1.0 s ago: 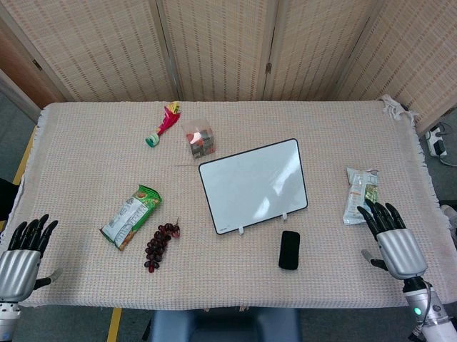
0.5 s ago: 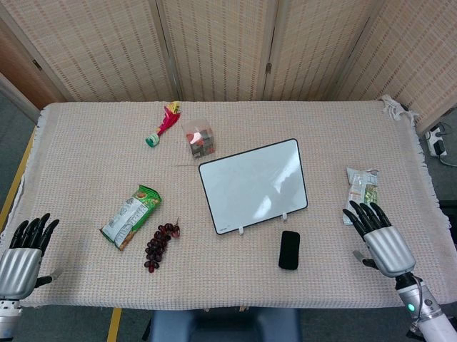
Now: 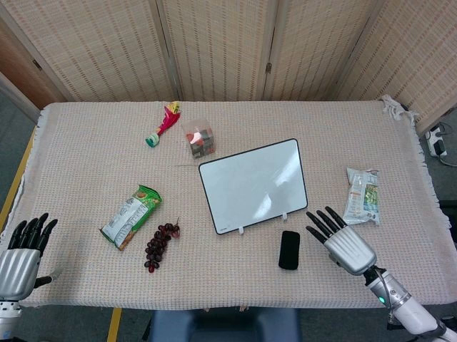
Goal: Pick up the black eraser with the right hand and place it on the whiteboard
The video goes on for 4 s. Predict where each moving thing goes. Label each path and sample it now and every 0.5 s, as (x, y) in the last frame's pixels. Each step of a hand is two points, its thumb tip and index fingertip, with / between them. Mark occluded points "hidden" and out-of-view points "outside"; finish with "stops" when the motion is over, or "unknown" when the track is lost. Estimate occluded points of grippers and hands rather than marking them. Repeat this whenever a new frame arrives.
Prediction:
black eraser: (289, 250) (289, 250) (289, 250) (290, 250) (287, 235) (282, 205) (275, 189) stops
right robot hand: (330, 255)/(306, 227) (302, 254)/(286, 240) (298, 251)/(279, 241) (298, 250)/(279, 240) (295, 236)/(278, 226) (289, 209)/(276, 196) (282, 194)/(269, 178) (284, 193)/(270, 171) (291, 194)/(276, 167)

